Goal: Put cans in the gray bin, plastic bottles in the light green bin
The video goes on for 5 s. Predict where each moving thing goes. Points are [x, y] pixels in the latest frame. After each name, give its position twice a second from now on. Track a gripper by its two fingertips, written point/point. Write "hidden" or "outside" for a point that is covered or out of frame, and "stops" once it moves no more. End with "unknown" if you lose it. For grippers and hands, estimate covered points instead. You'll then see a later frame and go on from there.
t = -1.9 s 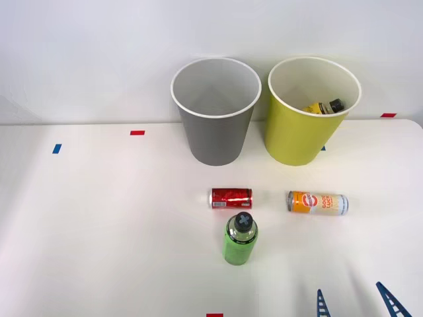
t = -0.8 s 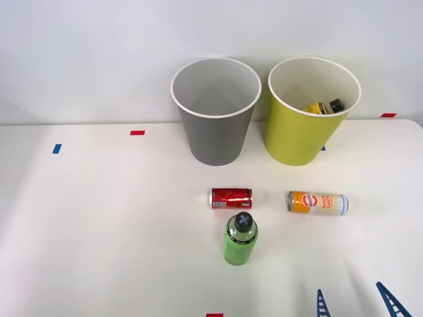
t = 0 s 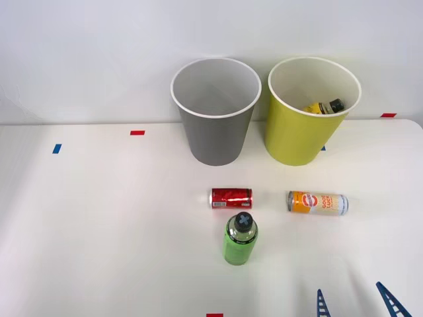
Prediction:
robot's right gripper: [322, 293]/[377, 286] [322, 293]/[377, 286] [322, 293]/[377, 286] [319, 293]/[372, 288] [311, 260]/[362, 259] [325, 232]/[371, 240] [338, 222]/[381, 246] [344, 194]/[376, 232] [326, 183]/[339, 227] [327, 177]/[334, 220] [326, 181]/[333, 222]

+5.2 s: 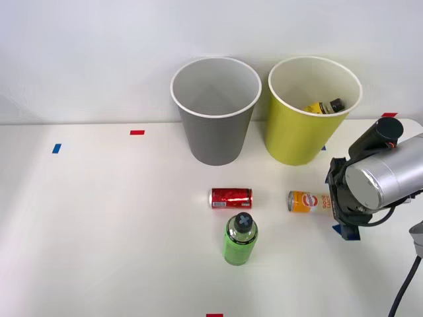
orange and cream can: [318, 203] [318, 203] [318, 203] [318, 203] [318, 205] [327, 205] [349, 190] [353, 157] [323, 107] [274, 50] [243, 40]
robot's right gripper: [329, 184]/[335, 225] [326, 186]/[333, 225] [321, 186]/[330, 224] [321, 186]/[330, 225] [324, 199]/[328, 209] [335, 201]/[335, 202] [359, 182]/[360, 183] [356, 139]/[356, 139] [324, 75]/[324, 75] [265, 16]/[266, 16] [234, 17]/[235, 17]

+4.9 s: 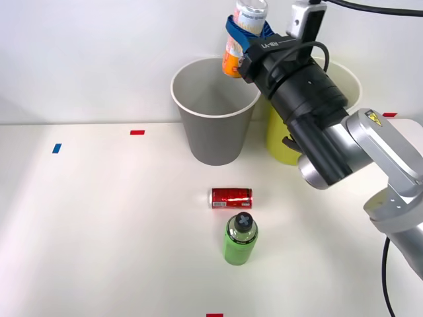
orange and cream can: [244, 36] [234, 65] [225, 95] [216, 123] hidden hidden hidden hidden hidden hidden hidden
robot's right gripper: [237, 16]/[238, 16] [222, 20]/[223, 20] [221, 23]/[223, 22] [188, 27]/[230, 20] [194, 22]/[241, 12] [259, 15]/[303, 21] [334, 75]/[368, 89] [347, 122]/[380, 139] [353, 165]/[397, 177] [330, 210]/[379, 207] [305, 255]/[352, 241]

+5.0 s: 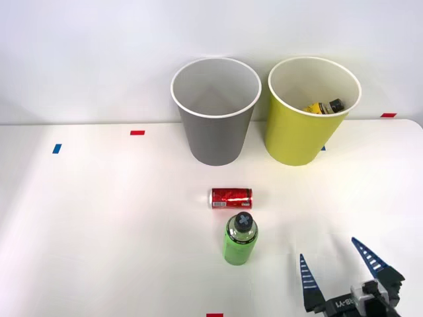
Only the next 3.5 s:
robot's right gripper: [305, 255]/[352, 241] [278, 275]/[323, 259] [279, 281]/[328, 266] [284, 282]/[334, 269] stops

